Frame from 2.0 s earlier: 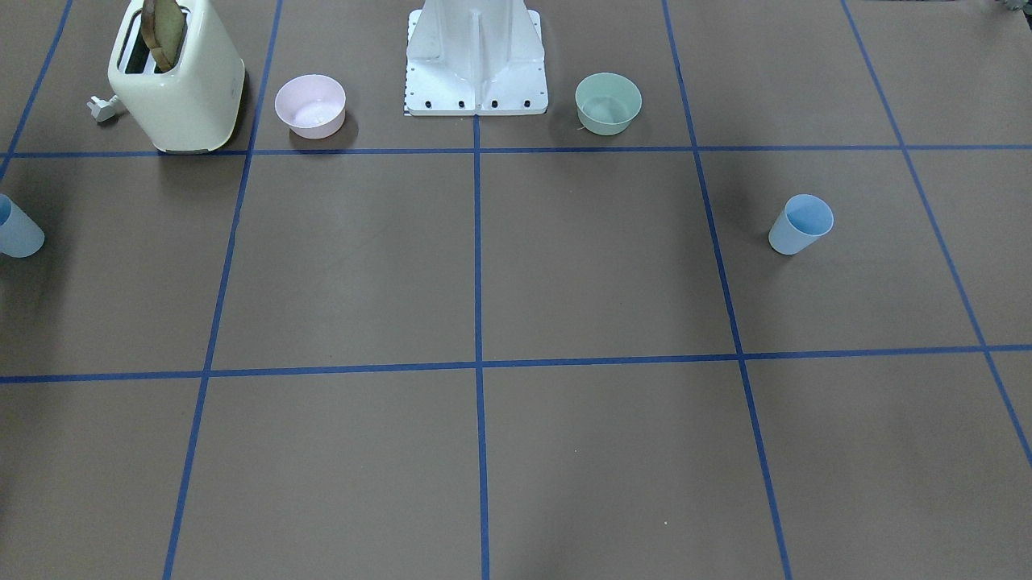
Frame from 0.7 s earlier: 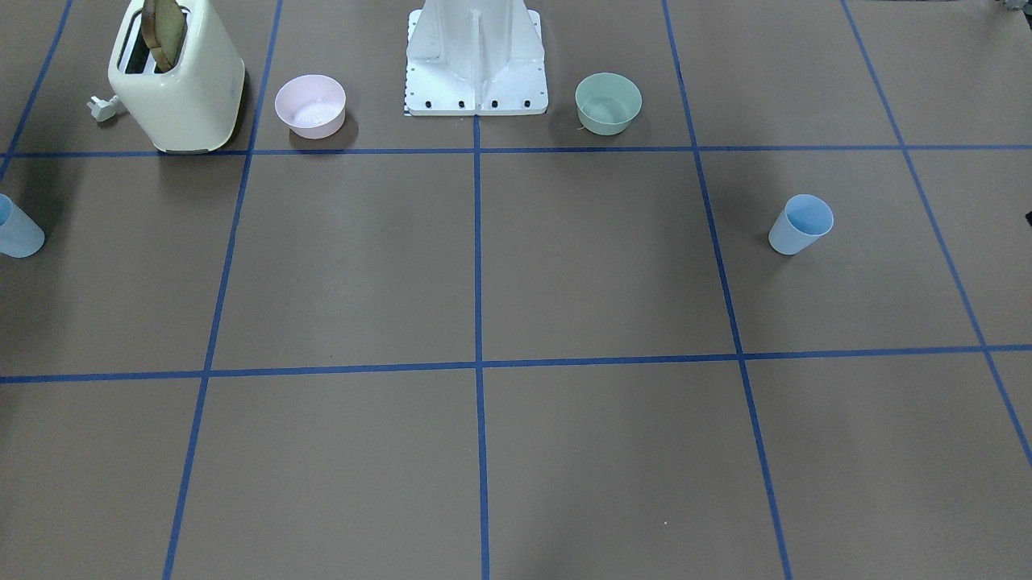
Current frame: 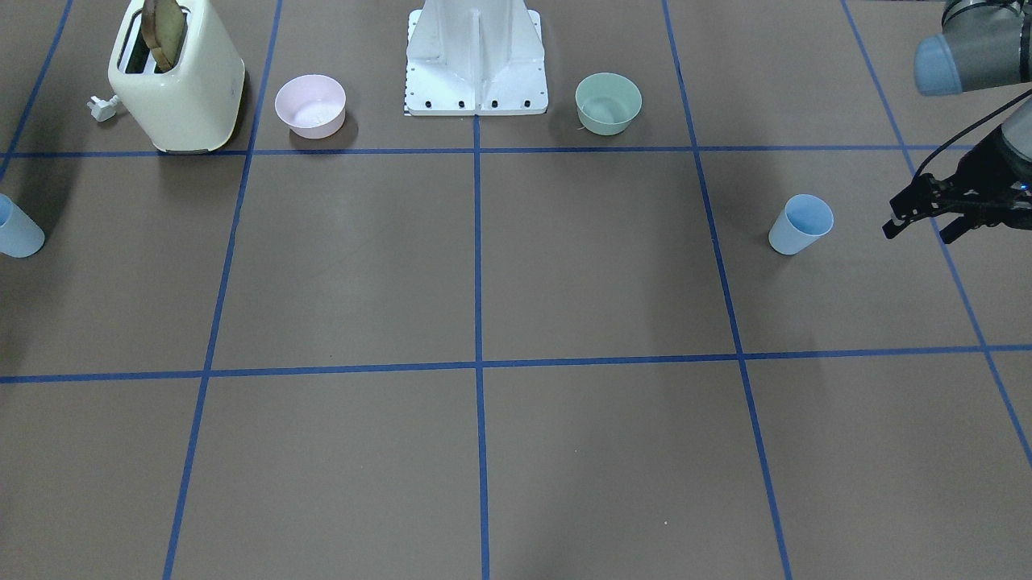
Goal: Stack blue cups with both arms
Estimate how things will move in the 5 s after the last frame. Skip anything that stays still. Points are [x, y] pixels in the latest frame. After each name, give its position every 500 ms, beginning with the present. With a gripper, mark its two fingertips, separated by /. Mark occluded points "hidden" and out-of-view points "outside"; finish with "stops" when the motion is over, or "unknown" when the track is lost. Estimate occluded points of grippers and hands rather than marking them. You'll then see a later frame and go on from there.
light blue cup: [800, 224] [800, 224] [800, 224] [800, 224] [800, 224] [782, 224] [712, 226] [660, 228] [607, 231] [571, 232] [568, 234]
robot's left gripper: [938, 240]/[885, 235] [887, 234]/[837, 227] [850, 231]/[801, 224] [843, 227]/[794, 220] [824, 228]/[803, 225] [798, 229]/[797, 228] [719, 228]/[718, 228] [648, 222]/[646, 222] [601, 232]/[599, 232] [592, 233]/[590, 233] [592, 232]/[590, 232]
robot's right gripper: outside outside outside outside outside outside outside outside outside outside [4, 210]/outside

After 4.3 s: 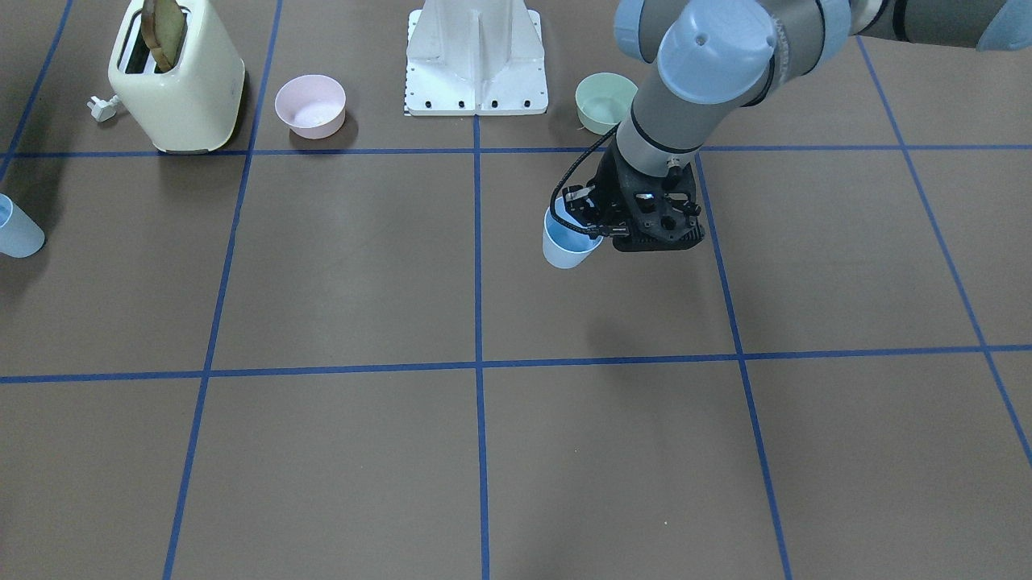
light blue cup: [572, 232] [569, 233] [567, 234] [560, 239] [546, 254] [520, 259] [494, 263] [485, 264] stops
light blue cup: [10, 226] [10, 229] [11, 232] [12, 242] [16, 271] [18, 301] [20, 331] [22, 338] [24, 338] [81, 327] [174, 307]
robot's left gripper: [593, 233]/[591, 233] [592, 232]/[590, 232] [592, 233]/[590, 233] [580, 243]/[578, 243] [551, 264]/[550, 264] [522, 268]/[521, 268] [511, 264]/[509, 264] [508, 263]/[506, 263] [506, 269]/[494, 268] [527, 264]/[474, 259] [639, 282]/[579, 270]
robot's right gripper: outside [4, 207]/outside outside outside outside outside outside outside outside outside [73, 334]/[71, 334]

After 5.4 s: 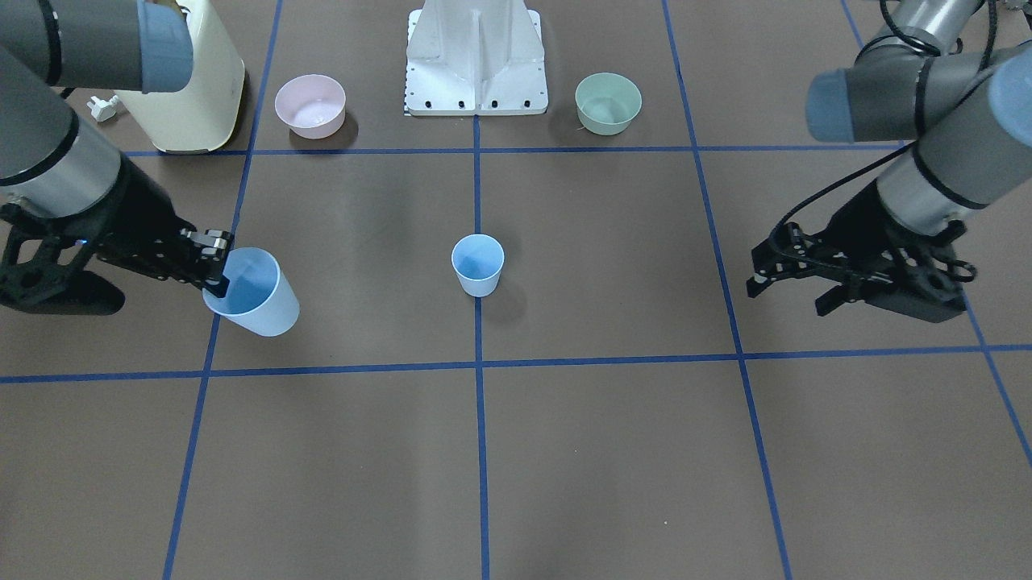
light blue cup: [251, 292] [354, 263] [426, 250] [455, 252] [477, 256] [483, 253] [483, 246] [482, 240] [480, 242] [479, 247] [477, 259]
robot's left gripper: [799, 308]/[736, 291] [961, 319]/[893, 299] outside/[995, 304] outside outside stops
robot's right gripper: [214, 295]/[211, 295] [337, 262]/[334, 262] [402, 251]/[399, 250] [452, 257]/[450, 257] [465, 260]/[463, 260] [459, 250]/[457, 250] [464, 242]/[462, 242] [464, 241]/[461, 241] [460, 241]/[458, 241] [460, 244]/[457, 244] [470, 248]/[438, 248]

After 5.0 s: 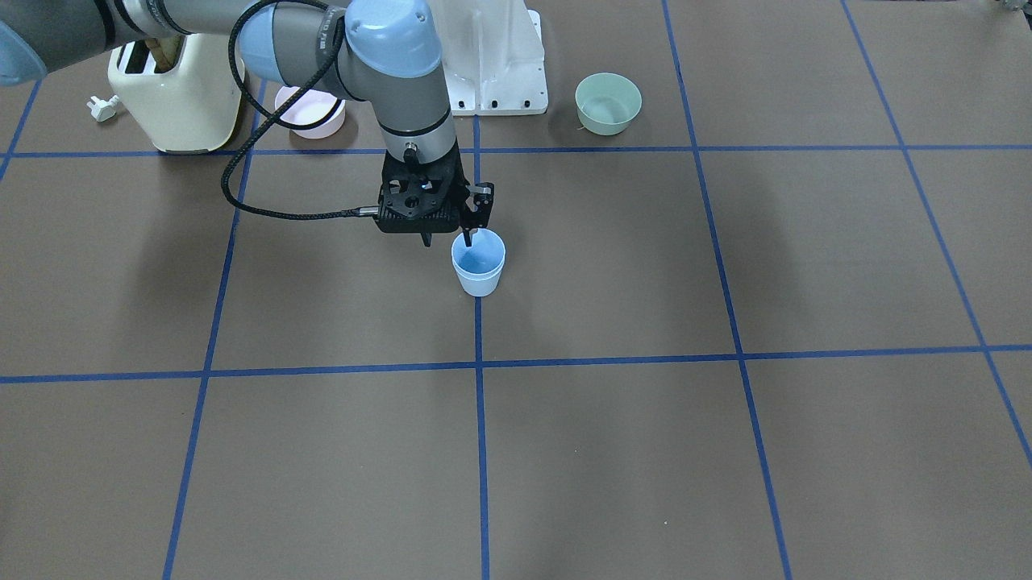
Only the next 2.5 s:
robot's right gripper: [470, 248]/[437, 248] [394, 287]/[326, 287] [191, 330]/[114, 333] [6, 321]/outside outside outside

